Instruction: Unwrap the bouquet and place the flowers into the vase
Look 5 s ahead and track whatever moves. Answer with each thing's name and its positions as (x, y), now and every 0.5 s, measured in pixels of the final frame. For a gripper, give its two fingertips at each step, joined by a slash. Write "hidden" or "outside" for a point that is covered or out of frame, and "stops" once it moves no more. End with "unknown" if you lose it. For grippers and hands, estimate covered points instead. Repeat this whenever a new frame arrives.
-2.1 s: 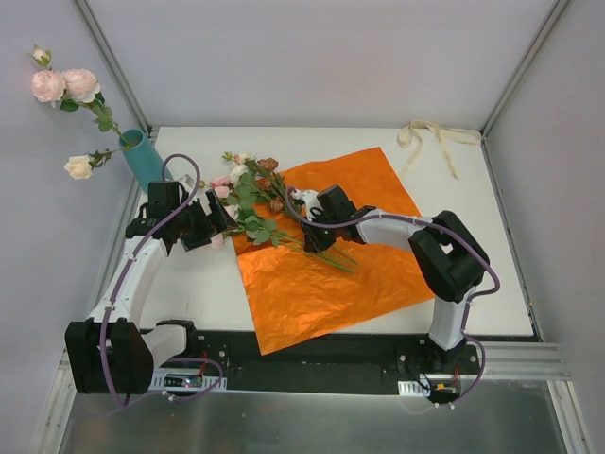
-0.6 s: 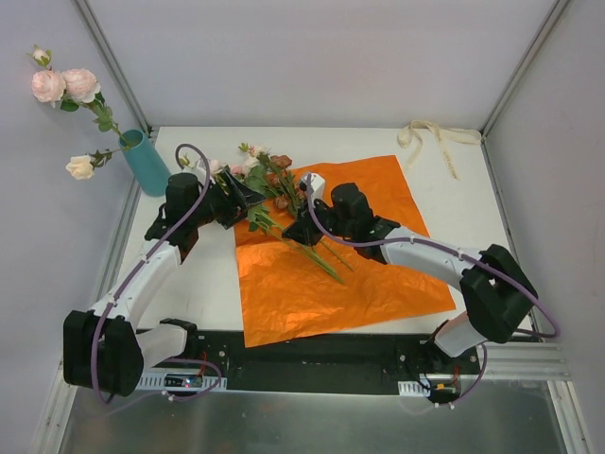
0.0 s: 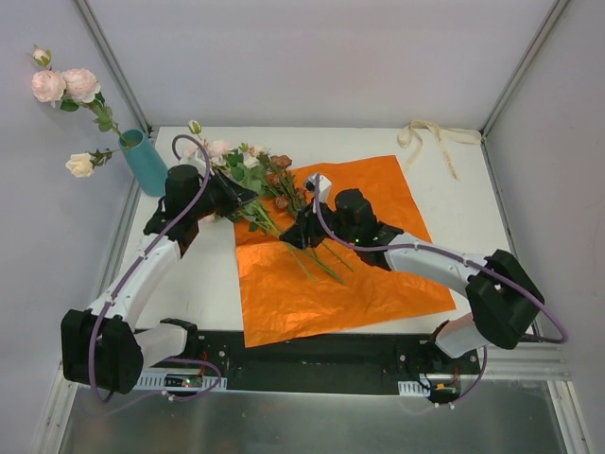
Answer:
pale pink rose stem: (235, 183) (147, 62) (109, 51) (91, 53) (105, 75) (115, 85) (125, 89) stops
robot's left gripper: (255, 194)/(256, 193) (176, 94)/(178, 94) (92, 51)/(95, 50) (96, 66)/(98, 65) (109, 94)/(115, 92) (116, 136)/(150, 124) (148, 143)/(182, 128) (208, 204)/(233, 188) (208, 216)/(233, 200) stops
robot's right gripper: (280, 236)/(287, 230) (290, 237)/(310, 220) (302, 237)/(325, 218) (309, 243)/(332, 223) (311, 240)/(335, 223) (309, 239)/(334, 226) (311, 233)/(327, 230) (294, 248)/(304, 245) (290, 247)/(298, 243) (292, 252)/(296, 249) (290, 251)/(291, 250)

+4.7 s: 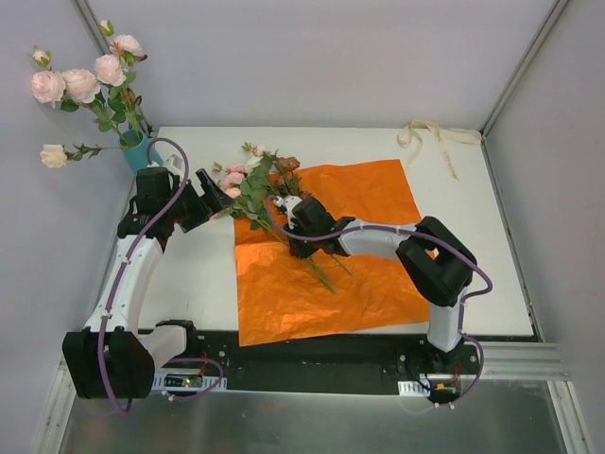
peach rose stem: (252, 220) (252, 214) (244, 209) (241, 203) (188, 132) (88, 44) (55, 31) (74, 58) (68, 83) (77, 117) (76, 118)
robot's left gripper: (208, 216)/(233, 200) (217, 218)/(237, 202) (238, 228)/(253, 209) (255, 215)/(256, 213) (228, 160)/(230, 159) (131, 74)/(135, 73) (81, 61)/(85, 60) (102, 86)/(106, 84) (108, 122)/(136, 113) (120, 126)/(153, 115) (196, 156)/(223, 147)
robot's right gripper: (292, 252)/(293, 251) (286, 244)/(287, 243) (275, 238)/(275, 238) (272, 240)/(274, 239) (272, 241)/(297, 230) (282, 243)/(307, 232) (285, 243)/(310, 231) (288, 242)/(313, 231) (292, 244)/(319, 233) (292, 237)/(320, 231) (302, 238)/(316, 237)

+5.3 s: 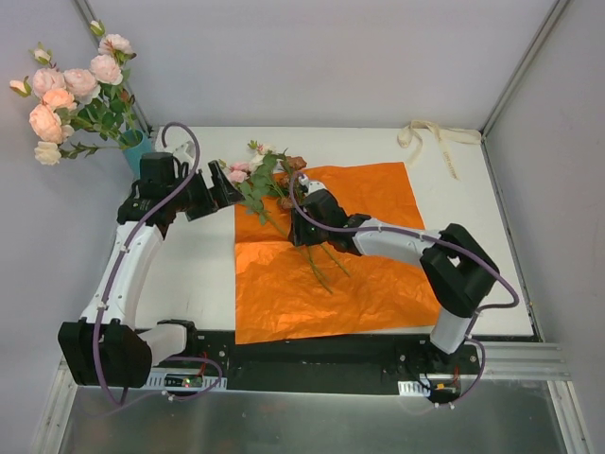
bright pink rose stem: (258, 201) (258, 201) (255, 200) (252, 199) (247, 201) (243, 201) (246, 189) (202, 103) (137, 36) (87, 25) (92, 43)
robot's left gripper: (217, 207)/(243, 196) (217, 223)/(243, 212) (217, 223)/(243, 212) (223, 222)/(245, 208) (245, 222)/(259, 206) (261, 226)/(266, 220) (259, 212)/(260, 211) (215, 137)/(217, 137) (134, 68)/(136, 68) (95, 54)/(97, 54) (109, 81)/(112, 81)
robot's right gripper: (290, 238)/(302, 236) (294, 248)/(302, 246) (295, 250)/(296, 249) (291, 246)/(292, 246) (281, 238)/(282, 238) (277, 245)/(277, 245) (270, 248)/(279, 244) (275, 249)/(301, 239) (279, 248)/(305, 237) stops

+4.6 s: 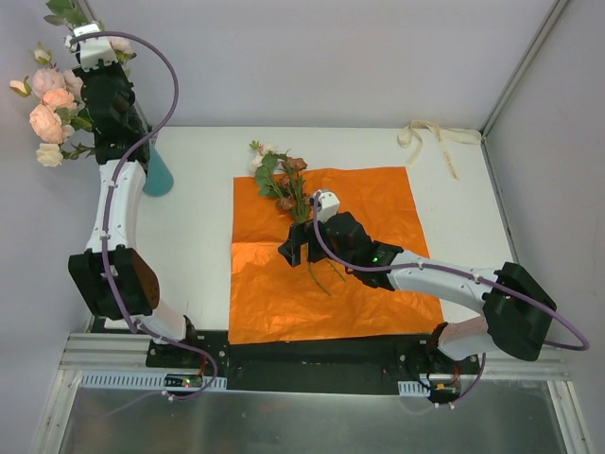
bright pink rose stem: (80, 24) (94, 46) (104, 67) (110, 75) stops
brown rose stem: (299, 204) (299, 204) (299, 204) (299, 204) (299, 204) (299, 204) (299, 202) (291, 194) (283, 187) (275, 179) (276, 183)
robot's left gripper: (93, 55)/(95, 55) (111, 85)/(114, 84) (113, 115)/(127, 110) (131, 141)/(166, 125) (206, 206)/(229, 189) (216, 224)/(239, 208) (217, 224)/(240, 208) (218, 224)/(240, 208) (249, 212)/(266, 199) (273, 210)/(284, 202) (286, 210)/(287, 210)
robot's right gripper: (280, 248)/(306, 237) (283, 246)/(309, 235) (285, 245)/(312, 237) (297, 236)/(322, 236) (304, 236)/(315, 237) (303, 239)/(311, 239) (308, 240)/(310, 240) (309, 240)/(310, 240) (291, 224)/(293, 224) (282, 225)/(283, 225) (284, 229)/(285, 229)

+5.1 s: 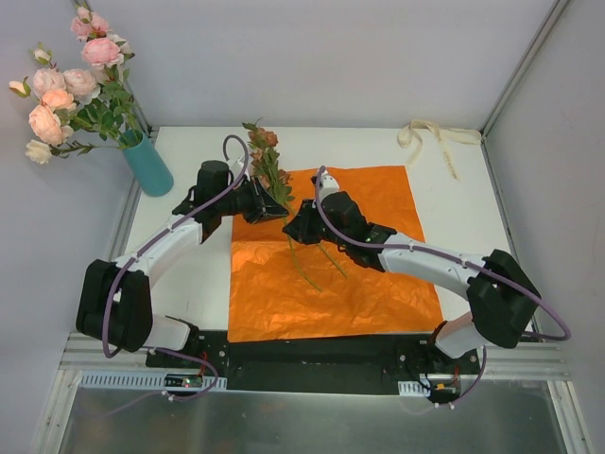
brown rose stem: (276, 184) (260, 153) (157, 55) (125, 36) (115, 47) (103, 56) (92, 59) (83, 63) (84, 68) (88, 82) (95, 98)
robot's left gripper: (286, 211)/(287, 210) (271, 183)/(272, 182) (170, 94)/(172, 94) (123, 70)/(126, 70) (114, 74)/(117, 73) (112, 97)/(114, 97) (107, 98)/(109, 98) (104, 98)/(106, 97) (107, 124)/(127, 116) (96, 127)/(125, 114) (107, 126)/(130, 116)
robot's right gripper: (284, 229)/(286, 229) (285, 231)/(309, 229) (297, 231)/(324, 227) (301, 227)/(328, 223) (303, 225)/(330, 222) (304, 225)/(330, 222) (304, 225)/(330, 222) (304, 225)/(330, 222) (303, 226)/(329, 223) (304, 232)/(331, 230) (303, 231)/(330, 229)

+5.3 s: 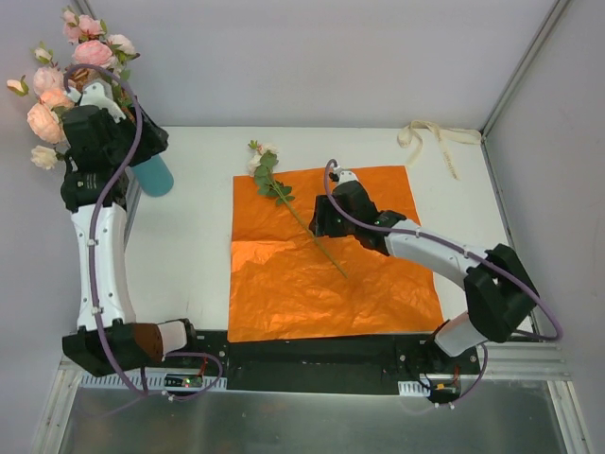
white rose stem: (282, 192) (282, 192) (284, 191) (292, 189) (278, 198) (264, 208) (254, 211) (249, 182) (230, 126) (189, 86) (148, 46)
robot's left gripper: (142, 143)/(165, 132) (209, 193)/(238, 184) (206, 221)/(235, 211) (210, 222)/(238, 210) (239, 212)/(258, 196) (266, 223)/(281, 208) (271, 231)/(275, 226) (271, 218)/(272, 217) (247, 156)/(250, 156) (175, 94)/(178, 94) (123, 46)/(126, 46)
robot's right gripper: (311, 227)/(327, 225) (305, 229)/(316, 228) (309, 235)/(315, 233) (312, 233)/(312, 233) (304, 224)/(304, 224) (295, 232)/(295, 232) (289, 241)/(289, 241) (285, 244)/(296, 242) (288, 236)/(314, 230) (296, 232)/(322, 228) (299, 228)/(325, 224)

